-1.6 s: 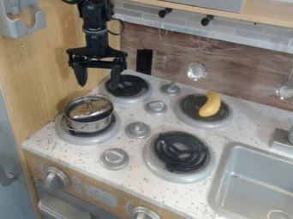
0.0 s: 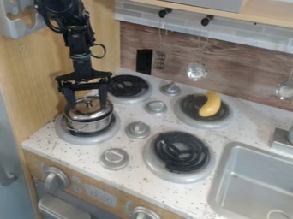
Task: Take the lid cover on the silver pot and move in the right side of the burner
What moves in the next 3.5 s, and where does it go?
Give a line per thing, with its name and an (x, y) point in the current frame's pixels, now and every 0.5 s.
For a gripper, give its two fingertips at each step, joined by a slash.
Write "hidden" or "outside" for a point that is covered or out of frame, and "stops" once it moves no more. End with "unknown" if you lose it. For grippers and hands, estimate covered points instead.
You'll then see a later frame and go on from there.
silver pot lid: (89, 108) (89, 108) (99, 108) (124, 106) (149, 103) (160, 119) (170, 134) (178, 147)
black robot gripper: (73, 109)/(103, 108) (79, 111)/(100, 110) (94, 112)/(107, 110) (120, 111)/(131, 110) (146, 110)/(154, 110) (156, 122)/(165, 123) (165, 135)/(175, 136) (173, 144)/(184, 146)

